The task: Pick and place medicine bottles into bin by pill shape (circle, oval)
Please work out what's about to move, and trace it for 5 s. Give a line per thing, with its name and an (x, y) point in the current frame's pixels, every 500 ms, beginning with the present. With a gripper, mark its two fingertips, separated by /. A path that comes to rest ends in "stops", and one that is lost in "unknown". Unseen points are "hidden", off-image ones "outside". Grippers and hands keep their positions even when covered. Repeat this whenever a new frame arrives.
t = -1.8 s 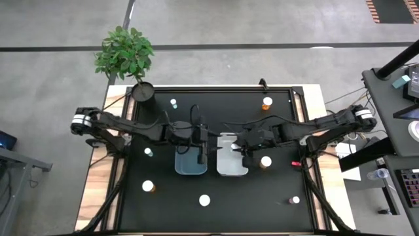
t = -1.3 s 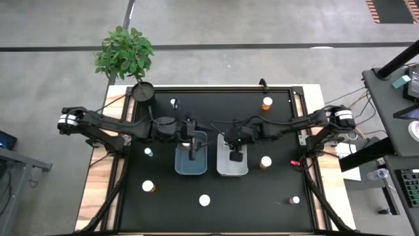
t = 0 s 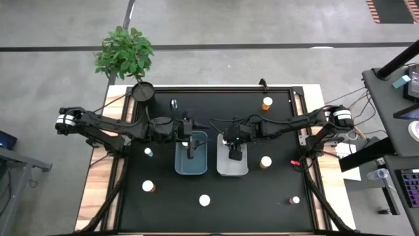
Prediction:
small teal bottle: (174, 104) (174, 104) hidden hidden hidden hidden hidden hidden (205, 117) (219, 136) hidden
left gripper: (211, 128)/(212, 140) (208, 124)/(207, 138) (197, 120)/(192, 130) (191, 112)/(188, 123) (185, 105)/(183, 115) (180, 100)/(179, 109) (176, 101)/(175, 108) (184, 104)/(183, 109) (207, 117)/(205, 122) (224, 136)/(221, 141) (228, 141)/(227, 146)
right gripper: (225, 138)/(225, 147) (240, 138)/(239, 148) (249, 137)/(249, 147) (250, 137)/(250, 147) (250, 137)/(251, 147) (251, 136)/(251, 147) (251, 136)/(251, 147) (250, 137)/(251, 147) (249, 138)/(249, 148) (247, 137)/(248, 148) (251, 136)/(251, 147)

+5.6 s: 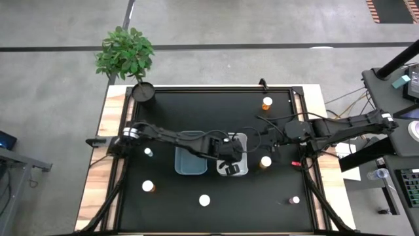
left gripper: (234, 147)/(234, 152) (228, 147)/(228, 153) (227, 147)/(227, 153) (227, 147)/(226, 153) (227, 145)/(226, 154) (227, 144)/(226, 155) (222, 146)/(219, 157) (206, 163)/(199, 173) (178, 182)/(168, 189) (160, 184)/(150, 192) (155, 184)/(146, 191)

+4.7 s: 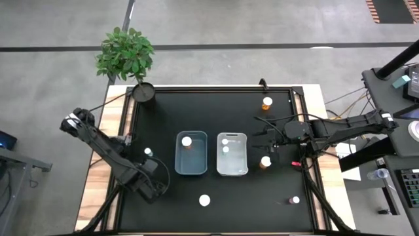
left gripper: (156, 184)/(146, 191) (154, 184)/(146, 190) (167, 183)/(160, 190) (186, 178)/(180, 186) (198, 163)/(194, 172) (192, 153)/(188, 162) (189, 151)/(186, 161) (189, 151)/(186, 161) (191, 149)/(187, 161) (201, 147)/(198, 159) (208, 145)/(206, 158)
right gripper: (252, 134)/(252, 146) (252, 134)/(252, 146) (252, 134)/(252, 146) (252, 134)/(252, 146) (252, 134)/(252, 146) (252, 134)/(252, 146) (252, 134)/(252, 146) (252, 134)/(252, 146) (252, 135)/(252, 146) (251, 139)/(252, 150) (255, 156)/(257, 165)

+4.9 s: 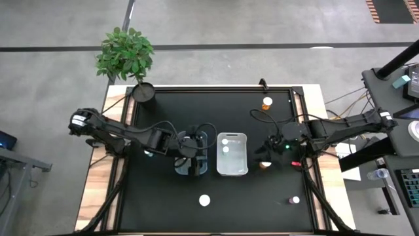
left gripper: (208, 146)/(206, 159) (209, 143)/(208, 156) (210, 141)/(209, 154) (210, 141)/(209, 154) (210, 141)/(209, 154) (210, 141)/(209, 154) (210, 141)/(209, 154) (209, 139)/(207, 152) (204, 135)/(203, 148) (199, 132)/(199, 145) (199, 132)/(199, 145)
right gripper: (253, 152)/(255, 161) (263, 171)/(269, 180) (281, 192)/(290, 198) (288, 198)/(299, 203) (288, 198)/(298, 203) (289, 198)/(297, 203) (290, 198)/(295, 202) (285, 194)/(291, 198) (264, 175)/(268, 179) (242, 154)/(245, 158) (233, 142)/(236, 147)

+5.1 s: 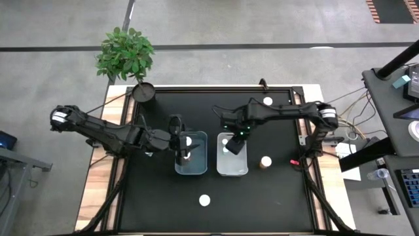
left gripper: (199, 132)/(199, 145) (199, 132)/(199, 145) (199, 132)/(199, 145) (199, 132)/(199, 145) (199, 132)/(199, 145) (199, 132)/(199, 145) (199, 132)/(199, 145) (192, 133)/(194, 146) (164, 148)/(159, 160) (154, 150)/(146, 158) (155, 149)/(146, 157)
right gripper: (232, 141)/(235, 146) (231, 144)/(235, 148) (231, 145)/(235, 149) (231, 144)/(235, 150) (232, 143)/(235, 151) (232, 142)/(236, 152) (236, 147)/(238, 156) (235, 151)/(235, 158) stops

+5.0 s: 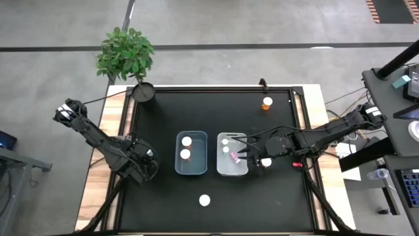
small blue bottle: (149, 152) (149, 152) hidden hidden (151, 153) (163, 151) (190, 148) (211, 145) hidden hidden hidden
left gripper: (155, 149)/(146, 157) (154, 149)/(145, 157) (152, 150)/(147, 155) (152, 151)/(148, 155) (154, 151)/(150, 156) (167, 150)/(162, 155) (194, 147)/(190, 152) (217, 146)/(214, 151) (225, 153)/(223, 158) (230, 158)/(228, 163) (228, 159)/(226, 164)
right gripper: (237, 152)/(237, 157) (237, 152)/(237, 157) (237, 152)/(237, 157) (237, 152)/(237, 157) (237, 152)/(237, 157) (239, 151)/(239, 157) (245, 149)/(246, 155) (250, 147)/(251, 153) (254, 146)/(255, 152) stops

